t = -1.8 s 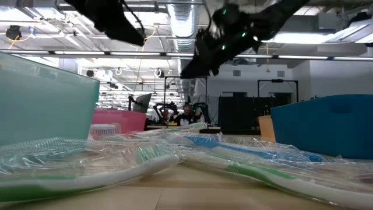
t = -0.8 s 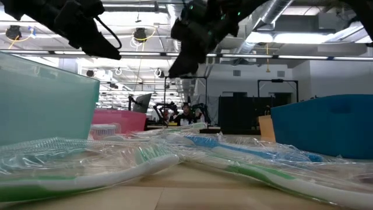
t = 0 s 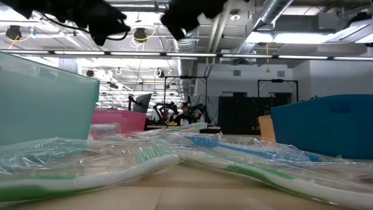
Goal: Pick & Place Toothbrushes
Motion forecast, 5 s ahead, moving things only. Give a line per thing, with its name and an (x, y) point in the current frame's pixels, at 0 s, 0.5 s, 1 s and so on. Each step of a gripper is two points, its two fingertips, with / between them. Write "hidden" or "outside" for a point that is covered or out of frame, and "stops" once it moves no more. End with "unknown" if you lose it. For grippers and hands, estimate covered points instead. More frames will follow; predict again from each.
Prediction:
green and white wrapped toothbrush: (79, 177) (79, 177) (79, 177) (79, 177) (79, 177) (81, 176) (86, 175) (96, 155) (140, 73) (248, 58) (317, 84)
green and white wrapped toothbrush: (279, 177) (279, 177) (279, 177) (279, 177) (279, 177) (280, 176) (284, 175) (289, 171) (296, 159) stops
blue and white wrapped toothbrush: (245, 149) (245, 149) (245, 149) (245, 149) (245, 149) (245, 149) (245, 149) (246, 148) (251, 143) stops
mint green plastic bin: (41, 110) (41, 110) (41, 110) (41, 110) (41, 110) (40, 110) (36, 112) stops
robot's left gripper: (130, 28)/(126, 18) outside outside outside outside outside outside outside stops
robot's right gripper: (175, 9)/(164, 22) outside outside (1, 57)/(12, 79) outside outside/(27, 148) outside (104, 197)/(104, 195) (160, 66)/(160, 66) (259, 60)/(259, 60) (346, 87)/(346, 87)

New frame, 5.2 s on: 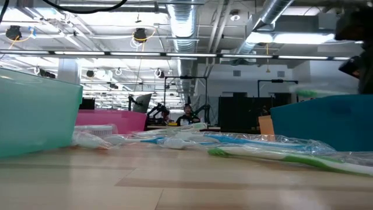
green and white wrapped toothbrush: (296, 159) (296, 159) (296, 159) (296, 159) (296, 159) (296, 159) (296, 159) (296, 159) (297, 158) (296, 156) (294, 138)
robot's right gripper: (364, 101)/(363, 101) outside outside outside/(323, 10) outside outside/(348, 35) (336, 122)/(322, 124) (300, 137)/(290, 129) (285, 165)/(281, 150) (286, 180)/(283, 172) (281, 158)/(281, 158)

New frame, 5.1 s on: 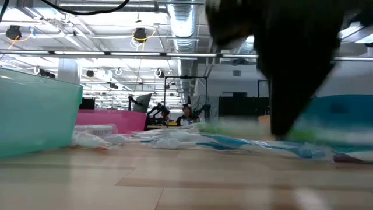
green and white wrapped toothbrush: (294, 134) (290, 49) (335, 59) (356, 70) (361, 84) (364, 94) hidden hidden hidden hidden hidden
robot's right gripper: (277, 140)/(277, 139) (276, 54)/(275, 54) (337, 44)/(337, 44) outside outside outside outside outside/(279, 2) outside outside (216, 62)/(219, 72)

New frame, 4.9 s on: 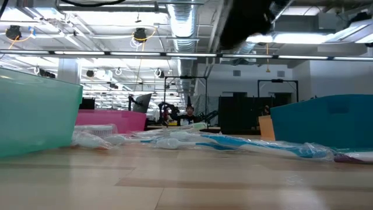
blue and white wrapped toothbrush: (251, 145) (251, 145) (251, 145) (252, 145) (252, 146) (246, 145) (235, 84) hidden hidden hidden hidden
robot's right gripper: (218, 38)/(220, 51) (225, 100)/(228, 105) (233, 118)/(235, 120) (238, 152)/(240, 148) (241, 160)/(243, 157) (243, 159)/(243, 159) (217, 87)/(217, 87) outside outside outside outside

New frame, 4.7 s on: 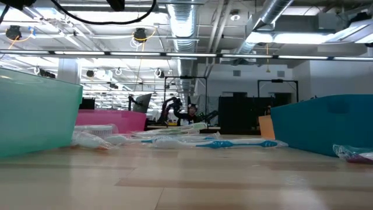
blue and white wrapped toothbrush: hidden hidden (163, 2) (156, 2) (154, 5) (152, 5) (146, 4) hidden hidden hidden hidden

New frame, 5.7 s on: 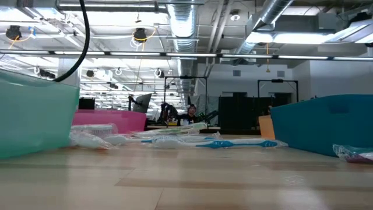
blue and white wrapped toothbrush: (162, 140) (162, 140) (162, 140) (162, 140) (162, 140) (162, 140) (162, 140) (167, 139) (171, 138) hidden hidden
robot's left gripper: outside outside (3, 1)/outside outside outside outside outside outside outside outside outside
robot's right gripper: outside outside outside outside (180, 18)/(187, 35) (178, 132)/(183, 130) (176, 134)/(176, 128) (170, 162)/(171, 157) (177, 134)/(177, 134) (178, 35)/(178, 35) outside

